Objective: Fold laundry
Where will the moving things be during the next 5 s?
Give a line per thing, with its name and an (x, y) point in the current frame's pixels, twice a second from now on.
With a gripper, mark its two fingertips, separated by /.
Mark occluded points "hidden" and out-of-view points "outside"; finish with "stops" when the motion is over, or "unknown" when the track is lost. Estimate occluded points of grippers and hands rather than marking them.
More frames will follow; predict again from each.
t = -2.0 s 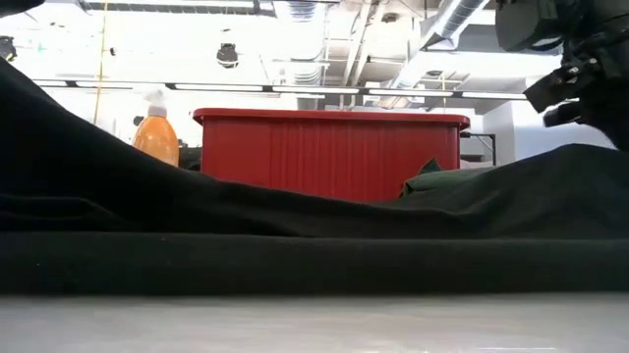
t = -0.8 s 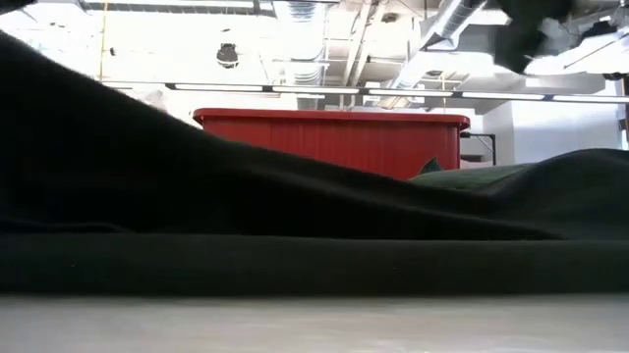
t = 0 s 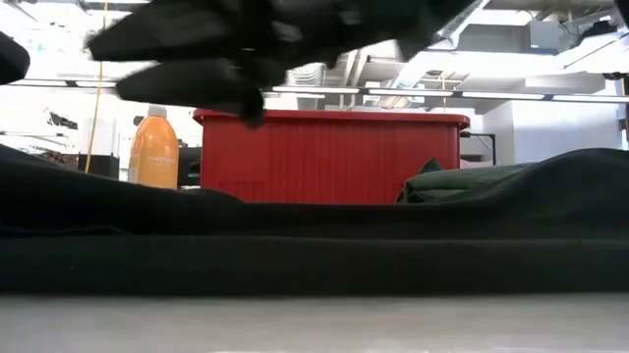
left gripper: outside outside outside outside outside outside (38, 153)/(59, 149) (13, 158)/(35, 156) outside outside outside
right gripper: (88, 47)/(116, 90) (33, 108)/(53, 137) (25, 142)/(37, 158) (86, 134)/(89, 139) (148, 125)/(142, 121) (199, 158)/(191, 154) (245, 196)/(236, 193) (259, 186)/(243, 187) (257, 168)/(236, 168) (250, 160)/(226, 156) (257, 176)/(234, 171)

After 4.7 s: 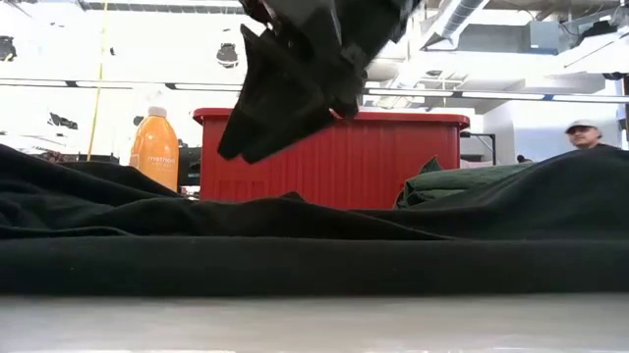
left gripper: outside outside outside outside outside (63, 182)/(76, 177) (67, 179)/(81, 175) (90, 147)/(99, 143) (81, 167)/(96, 163) (41, 175)/(65, 174) outside
right gripper: (248, 160)/(223, 155) (264, 187)/(241, 181) (279, 213)/(259, 207) (286, 225)/(267, 218) (278, 214)/(260, 205) (272, 207)/(255, 198) (271, 207)/(254, 198) (270, 207)/(253, 197) (278, 185)/(261, 176) (220, 165)/(210, 155) (231, 158)/(223, 149)

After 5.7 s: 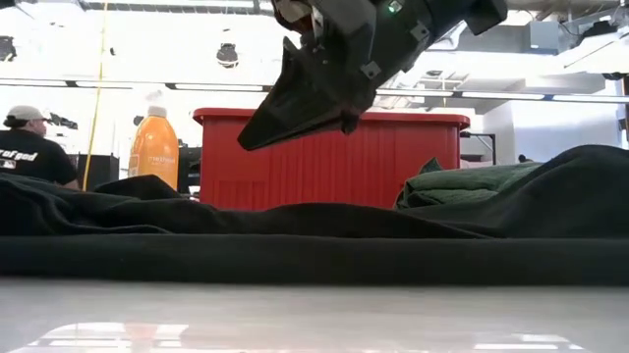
right gripper: (247, 149)/(240, 141) (248, 152)/(241, 144) (249, 154)/(242, 145) (248, 154)/(241, 145) (247, 152)/(240, 143) (247, 151)/(240, 143) (243, 136)/(235, 126) (237, 114)/(228, 101) (238, 115)/(229, 101) (229, 122)/(220, 108) (182, 145)/(172, 130)

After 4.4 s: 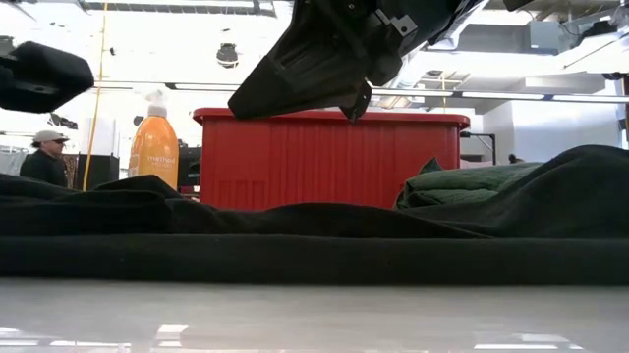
right gripper: (239, 118)/(230, 104) (191, 141)/(181, 126) (146, 167)/(135, 151) (130, 197)/(117, 180) (139, 210)/(126, 194) (141, 217)/(129, 201) (155, 233)/(143, 216) (146, 251)/(132, 233) (146, 261)/(131, 244) (175, 232)/(161, 212) (220, 182)/(208, 158)

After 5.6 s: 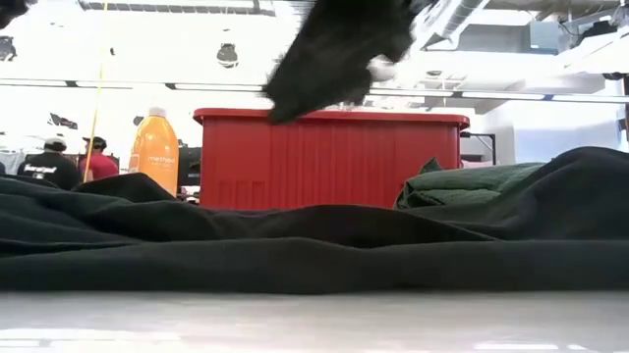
black garment: (317, 235) (317, 238) (317, 240) (314, 247) (314, 241) (314, 241) (314, 241) (316, 239) (321, 236) (321, 222) (335, 211)
left gripper: outside outside (165, 233)/(189, 227) (34, 237)/(74, 231) (20, 235)/(61, 229) (22, 235)/(63, 229) (22, 235)/(63, 229) (37, 235)/(74, 229) (106, 208)/(132, 203) (220, 195)/(243, 188) (395, 227)/(427, 215)

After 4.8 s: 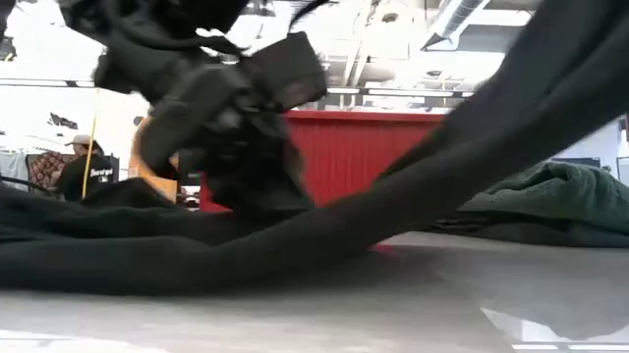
black garment: (319, 201) (359, 226) (360, 220) (358, 204) (327, 200) (304, 217) (310, 226) (310, 227) (313, 241) (314, 247) (314, 247)
left gripper: (285, 233)/(316, 222) (560, 218)/(592, 204) (319, 119)/(329, 116) (155, 20)/(162, 17) (120, 52)/(127, 49) (114, 40)/(128, 33) (127, 73)/(149, 65) (175, 162)/(199, 157) outside outside (145, 178)/(161, 175)
right gripper: outside outside outside outside outside (228, 36)/(214, 30) (371, 89)/(336, 83) (426, 166)/(405, 158) (454, 178)/(429, 174) (453, 189)/(430, 184) (479, 178)/(454, 187)

